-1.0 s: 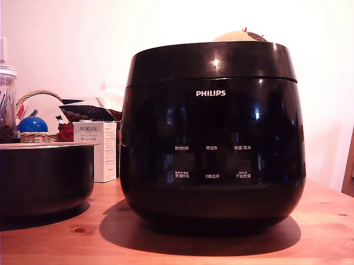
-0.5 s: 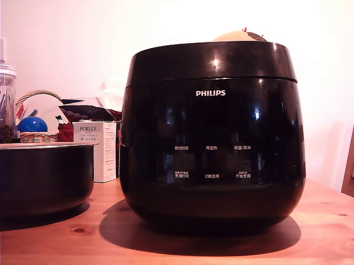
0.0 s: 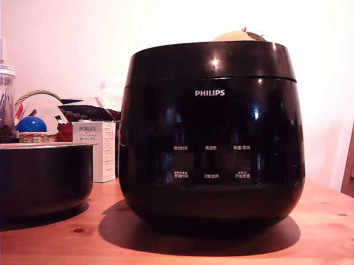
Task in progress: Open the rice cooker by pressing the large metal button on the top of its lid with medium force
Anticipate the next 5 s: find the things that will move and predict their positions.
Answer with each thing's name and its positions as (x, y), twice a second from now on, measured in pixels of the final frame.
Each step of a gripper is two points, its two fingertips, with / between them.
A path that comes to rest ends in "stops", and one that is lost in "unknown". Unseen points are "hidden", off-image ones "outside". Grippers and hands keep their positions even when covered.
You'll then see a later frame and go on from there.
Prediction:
black rice cooker lid: (211, 61) (211, 61) (211, 61) (211, 61) (211, 61) (211, 61) (211, 61) (211, 61) (211, 61) (210, 54) (208, 46)
black robot gripper: outside outside outside (184, 14)/(180, 15) (205, 37)/(202, 40) (213, 47)/(210, 49) (225, 48)/(221, 50) (223, 49)/(219, 51) (221, 49)/(217, 50) outside outside

